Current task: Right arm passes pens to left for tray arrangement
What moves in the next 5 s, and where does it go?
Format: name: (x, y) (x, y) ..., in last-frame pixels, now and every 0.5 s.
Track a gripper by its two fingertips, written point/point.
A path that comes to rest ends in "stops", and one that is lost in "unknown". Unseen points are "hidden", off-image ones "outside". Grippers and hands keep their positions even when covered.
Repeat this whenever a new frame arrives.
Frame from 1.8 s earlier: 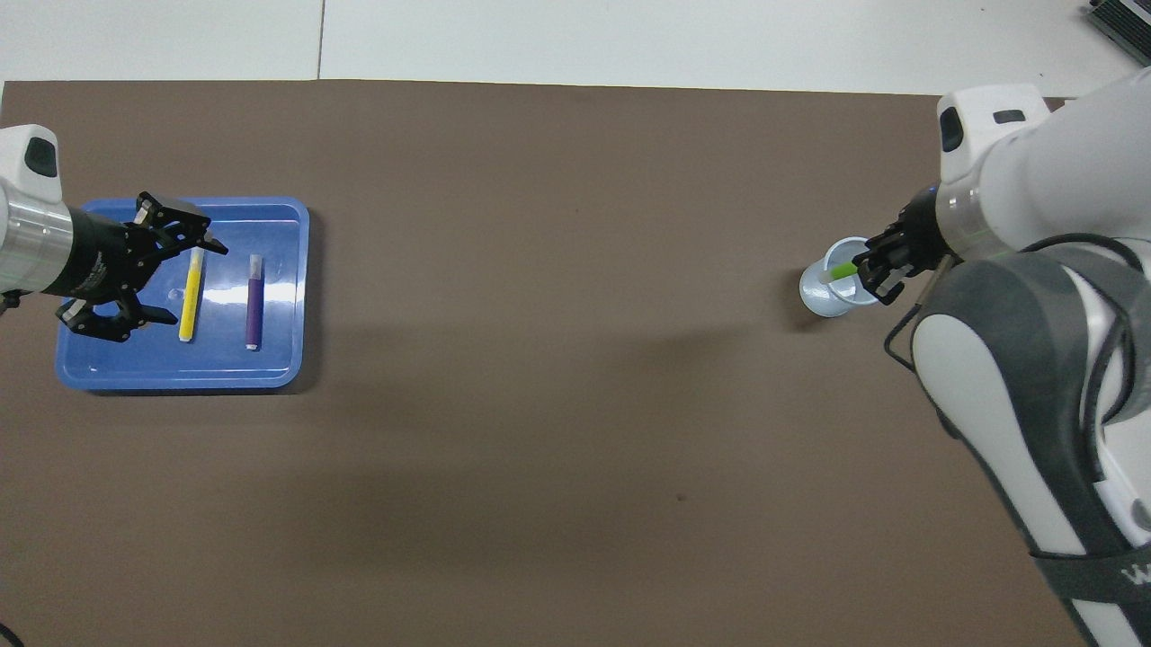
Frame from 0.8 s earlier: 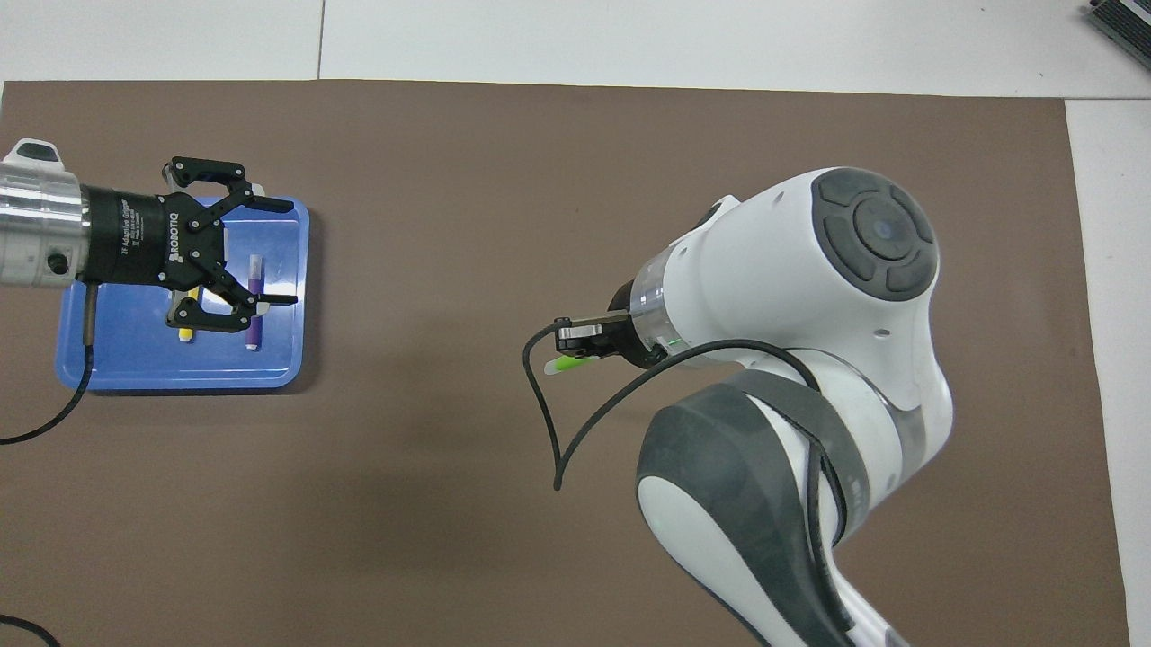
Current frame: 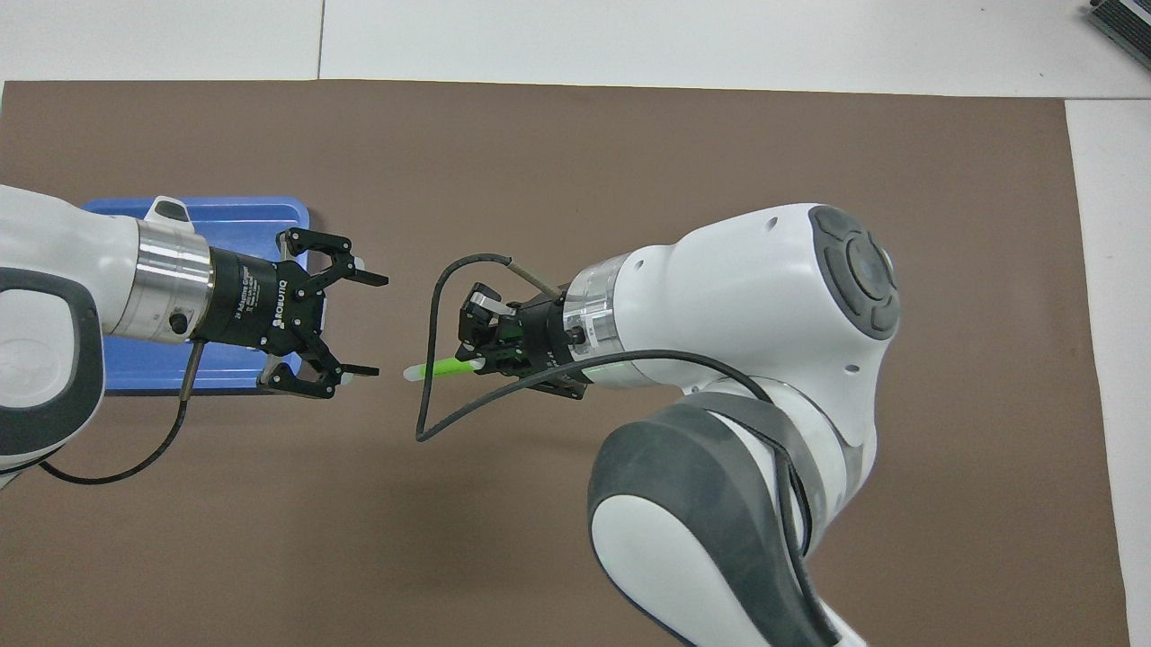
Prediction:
green pen: (459, 367) (459, 367) (445, 370) (443, 370) (419, 370) (412, 370) (354, 368) (258, 346) (178, 316) (137, 286) (116, 274)
robot's left gripper: (382, 284)/(373, 368) (414, 310)/(400, 394) (436, 342)/(419, 420) (432, 360)/(425, 399) (427, 362)/(424, 379) (425, 360)/(420, 377) (365, 351)/(355, 363) (265, 328)/(252, 331) (188, 298)/(174, 298) (141, 263)/(127, 262) (127, 260)/(114, 259)
robot's right gripper: (477, 363)/(463, 353) (477, 365)/(463, 354) (463, 367)/(449, 357) (463, 368)/(449, 357) (458, 372)/(443, 362) (489, 383)/(441, 352) (643, 330)/(565, 334) (751, 307)/(674, 335) (870, 271)/(793, 307) (956, 301)/(871, 337) (905, 259)/(821, 304)

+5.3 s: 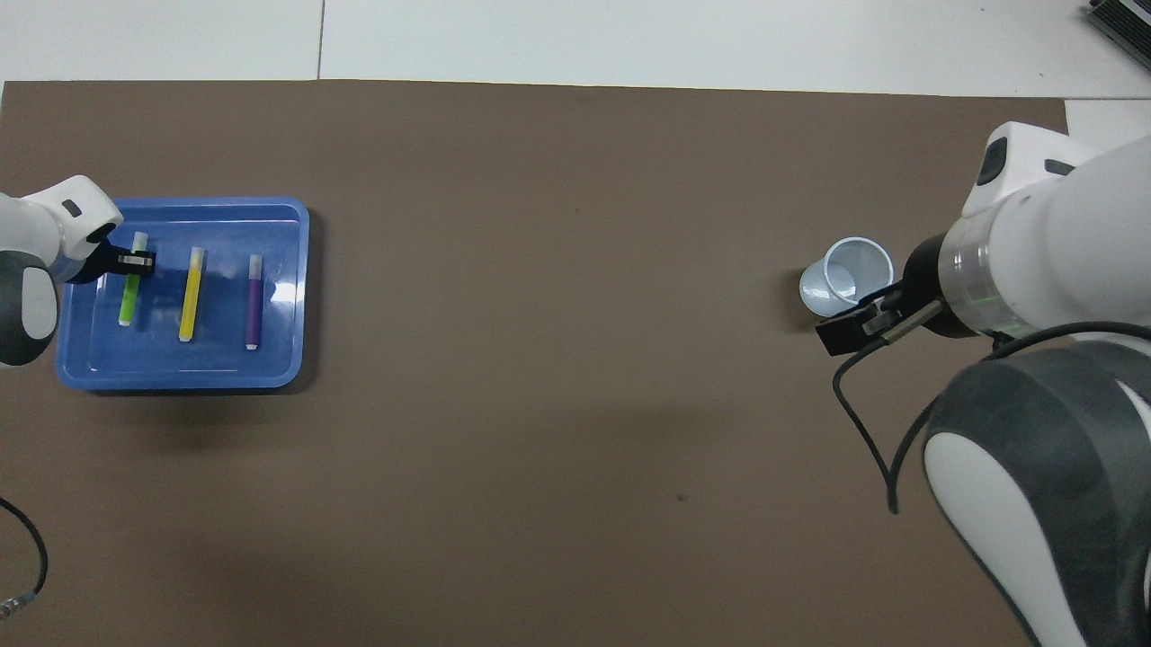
robot's left gripper: (142, 266)/(129, 265) (144, 266)/(128, 264) (163, 267)/(99, 262) (160, 251)/(88, 243) (165, 242)/(80, 243) (166, 273)/(64, 274) (154, 280)/(48, 281) (131, 276)/(21, 282) (126, 280)/(16, 288) (121, 281)/(10, 289) (103, 281)/outside
robot's right gripper: (908, 280)/(826, 325) (967, 299)/(884, 337) (969, 299)/(886, 337) (984, 297)/(900, 332) (999, 296)/(914, 329) (998, 295)/(913, 329) (991, 302)/(904, 325) stops

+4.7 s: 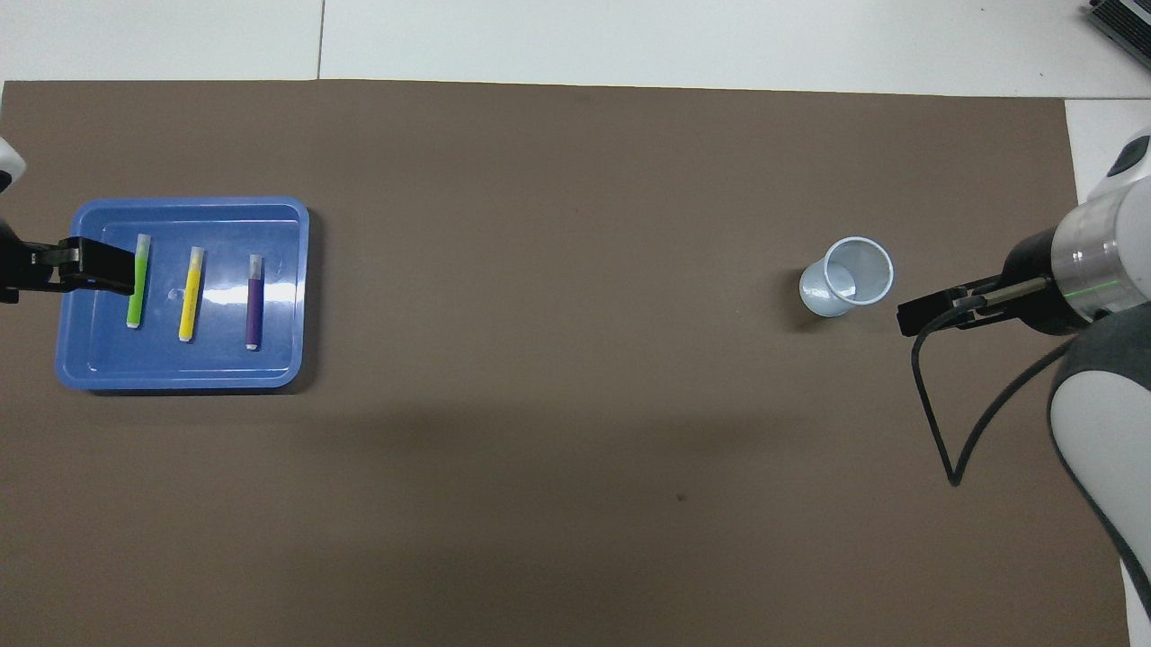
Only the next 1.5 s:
robot's left gripper: (120, 281)/(10, 290) (93, 277)/outside (115, 279)/(6, 289) (110, 279)/(1, 290)

